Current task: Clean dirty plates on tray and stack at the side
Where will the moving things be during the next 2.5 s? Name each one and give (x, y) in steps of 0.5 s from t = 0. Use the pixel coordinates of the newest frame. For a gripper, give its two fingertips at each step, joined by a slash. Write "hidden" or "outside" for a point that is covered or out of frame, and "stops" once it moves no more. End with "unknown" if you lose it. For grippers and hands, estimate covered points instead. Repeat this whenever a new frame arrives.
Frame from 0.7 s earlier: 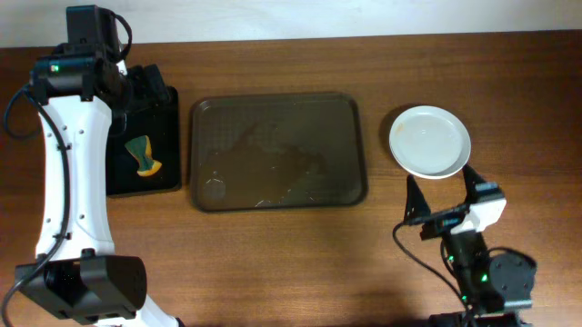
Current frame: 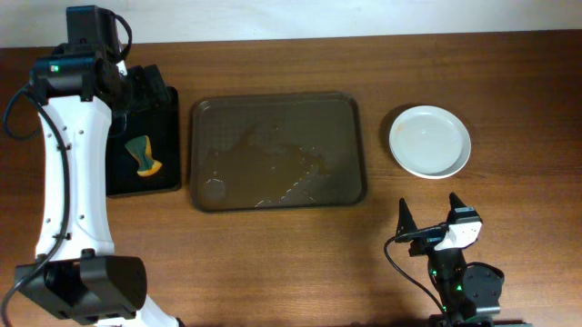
robot's left gripper: (111, 111)/(159, 94) (116, 76)/(169, 63) (127, 197)/(180, 194) (130, 209)/(182, 207) stops

